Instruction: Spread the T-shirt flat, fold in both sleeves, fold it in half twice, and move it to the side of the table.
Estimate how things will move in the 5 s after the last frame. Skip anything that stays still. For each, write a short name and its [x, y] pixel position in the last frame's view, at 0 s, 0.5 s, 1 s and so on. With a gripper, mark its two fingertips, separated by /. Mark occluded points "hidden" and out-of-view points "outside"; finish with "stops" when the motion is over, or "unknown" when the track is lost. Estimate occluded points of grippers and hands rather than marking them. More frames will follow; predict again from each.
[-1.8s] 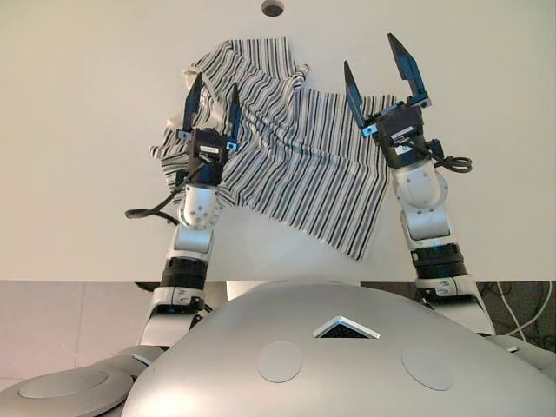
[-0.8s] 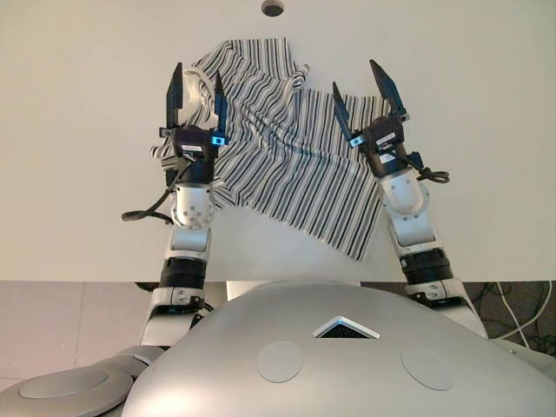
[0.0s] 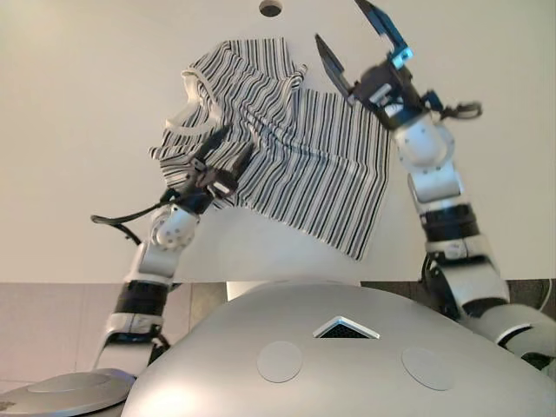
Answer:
striped T-shirt: [278, 146] [278, 146] [280, 139] [280, 122] [280, 122] [280, 124] [277, 142] [275, 156] stops
left gripper: [230, 125]/[254, 143] [237, 142]/[251, 162] [230, 132]/[242, 152] [222, 89]/[230, 113] [248, 92]/[260, 121] [170, 35]/[204, 58] [126, 34]/[161, 46] [131, 78]/[152, 80] [171, 119]/[176, 119] [174, 107]/[178, 108] [171, 105]/[175, 106]
right gripper: [316, 34]/[352, 0] [258, 65]/[256, 30] [306, 57]/[305, 49] [359, 51]/[356, 43] [400, 49]/[429, 14] [355, 148]/[357, 124] [334, 183]/[330, 159] [409, 114]/[416, 98] [523, 0]/[554, 0] [500, 0]/[554, 0] [477, 2]/[550, 0]

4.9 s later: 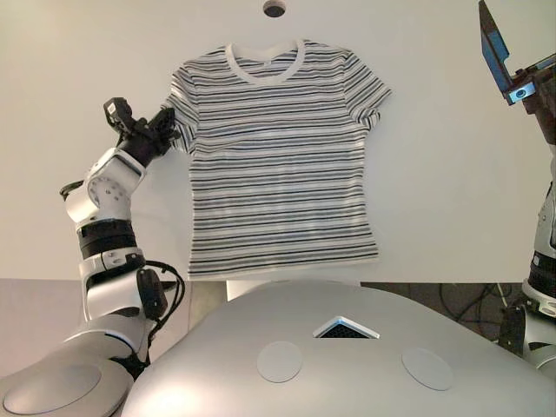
striped T-shirt: [275, 156] [277, 157] [281, 159] [284, 161] [284, 161] [284, 161] [284, 161] [282, 163] stops
left gripper: [170, 108]/[174, 109] [175, 92]/[180, 94] [215, 82]/[221, 84] [236, 61]/[249, 65] [167, 7]/[186, 14] [180, 18]/[198, 26] [193, 30]/[210, 38] [211, 37]/[227, 46] [207, 102]/[219, 113] [189, 206]/[193, 219] [195, 243]/[191, 254]
right gripper: [480, 0]/[553, 0] [462, 8]/[534, 0] [450, 27]/[511, 7] [436, 69]/[471, 47] [392, 101]/[391, 93] [384, 103]/[382, 93] [375, 106]/[374, 92] [339, 96]/[341, 88] [351, 129]/[356, 119] [400, 192]/[407, 175] [402, 217]/[408, 197]

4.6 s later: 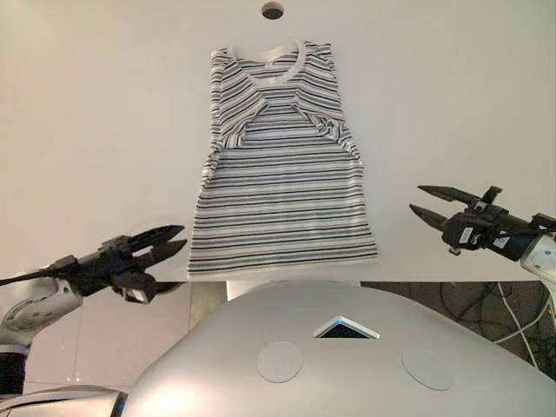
striped T-shirt: [281, 166] [281, 166] [281, 166] [281, 166] [281, 166] [287, 170] [297, 163] [295, 132] [299, 111] [314, 105] [330, 99]
left gripper: [185, 227]/[188, 241] [197, 247]/[191, 257] [205, 257]/[197, 264] [210, 259]/[205, 264] [215, 259]/[212, 263] [215, 258]/[213, 261] [205, 221]/[203, 226] [200, 124]/[199, 129] [198, 52]/[205, 57] [188, 28]/[210, 31] [177, 5]/[215, 5]
right gripper: [409, 205]/[417, 186] [400, 221]/[405, 200] [388, 234]/[390, 213] [375, 246]/[371, 227] [367, 251]/[362, 238] [382, 251]/[378, 246] [408, 209]/[405, 203] [404, 110]/[403, 103] [378, 63]/[378, 57] [373, 66]/[373, 59] [368, 68]/[368, 60]

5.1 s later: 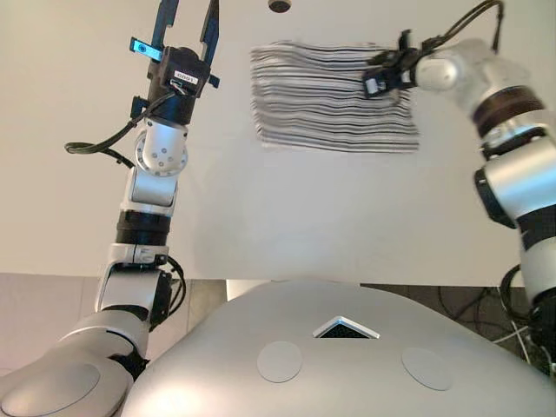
striped T-shirt: [333, 98] [335, 121] [351, 128] [354, 129] [354, 129] [354, 127] [352, 124] [350, 120] [349, 119] [342, 129] [326, 176]
left gripper: [175, 0]/[216, 0] [215, 0]/[242, 15] [244, 129]/[251, 147] [289, 187]/[285, 206] [321, 181]/[307, 203] [323, 168]/[312, 181] [323, 164]/[314, 176] [322, 164]/[313, 175] [321, 164]/[313, 174] [304, 177]/[294, 188] [280, 206]/[264, 220]
right gripper: [367, 69]/[367, 61] [354, 131]/[353, 125] [382, 148]/[383, 130] [423, 99]/[440, 75] [407, 115]/[421, 92] [409, 190]/[414, 175] [401, 193]/[403, 180] [398, 180]/[397, 167] [403, 175]/[401, 168] [396, 186]/[393, 180] [403, 227]/[400, 222]

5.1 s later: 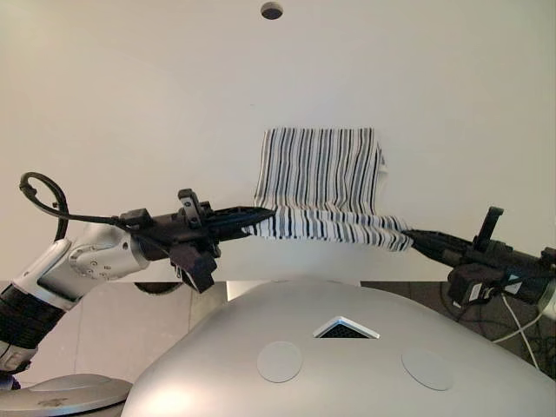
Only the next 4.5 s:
striped T-shirt: [322, 187] [328, 160] [333, 149] [393, 135] [453, 121] [513, 107] stops
left gripper: [275, 212]/[258, 228] [269, 123]/[262, 136] [243, 71]/[256, 94] [228, 58]/[248, 79] [214, 44]/[241, 64] [199, 30]/[233, 49] [173, 20]/[214, 34] [177, 35]/[217, 44] [181, 31]/[222, 41] [179, 34]/[226, 45]
right gripper: [406, 236]/[402, 231] [398, 132]/[395, 126] [394, 100]/[404, 80] [431, 91]/[445, 77] [467, 81]/[485, 74] [504, 72]/[526, 70] [398, 17]/[427, 7] [372, 36]/[406, 23] [365, 47]/[411, 29] [359, 53]/[405, 33]

